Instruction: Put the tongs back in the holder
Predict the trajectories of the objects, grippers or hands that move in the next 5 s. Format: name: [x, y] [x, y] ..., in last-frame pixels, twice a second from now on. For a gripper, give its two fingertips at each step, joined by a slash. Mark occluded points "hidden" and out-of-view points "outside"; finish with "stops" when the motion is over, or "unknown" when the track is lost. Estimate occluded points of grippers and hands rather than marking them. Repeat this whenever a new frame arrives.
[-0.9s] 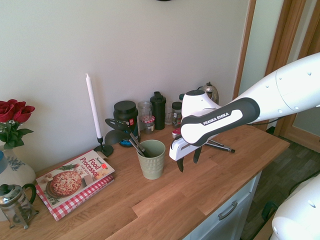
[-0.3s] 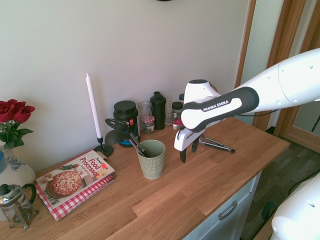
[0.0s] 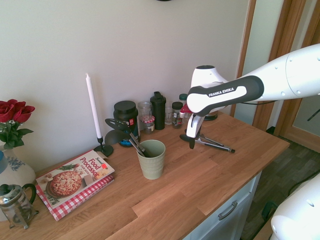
metal tongs with black tips: [206, 141] [206, 141] [206, 141] [206, 141] [206, 141] [205, 141] [205, 142] [205, 143] [203, 135] [201, 113] [185, 101]
robot gripper: [191, 149]/[198, 139] [197, 150]/[203, 139] [199, 152]/[204, 141] [196, 150]/[202, 140] [194, 148]/[201, 138] [195, 148]/[201, 139] [196, 147]/[202, 140] [198, 147]/[202, 140] [196, 138]/[200, 132] [193, 114]/[198, 108] [176, 99]/[183, 94]

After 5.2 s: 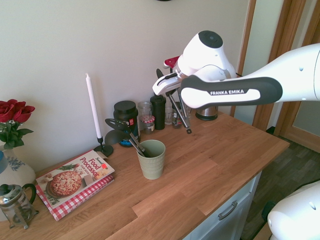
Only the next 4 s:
metal tongs with black tips: [176, 99] [163, 106] [150, 114] [146, 111] [146, 117] [147, 123] [147, 135] [148, 137] [148, 138]
robot gripper: [167, 96]/[175, 91] [154, 103]/[163, 99] [142, 110]/[151, 106] [138, 108]/[149, 104] [138, 113]/[149, 110] [139, 119]/[149, 115] [136, 125]/[156, 117] [151, 124]/[170, 117] [169, 123]/[185, 117]

